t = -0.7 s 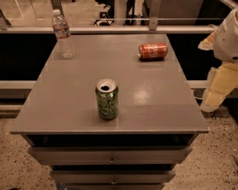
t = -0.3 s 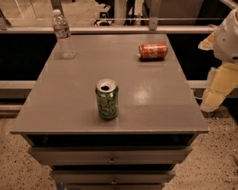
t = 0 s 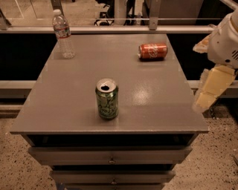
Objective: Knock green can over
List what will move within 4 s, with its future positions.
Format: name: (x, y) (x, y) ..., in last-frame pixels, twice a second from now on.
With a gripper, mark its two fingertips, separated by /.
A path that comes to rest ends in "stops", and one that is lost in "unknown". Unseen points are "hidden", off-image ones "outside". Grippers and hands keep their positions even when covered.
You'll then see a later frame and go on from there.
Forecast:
green can: (107, 99) (107, 99) (107, 99) (107, 99) (106, 98) (99, 89) (96, 84) (94, 82) (93, 82)
robot gripper: (197, 109)/(193, 49) (165, 114)/(171, 62) (137, 116)/(148, 70) (115, 118)/(129, 74) (105, 113)/(121, 71) (93, 96)/(112, 57) (88, 85)/(108, 49) (95, 79)/(113, 45) (117, 78)/(132, 43)

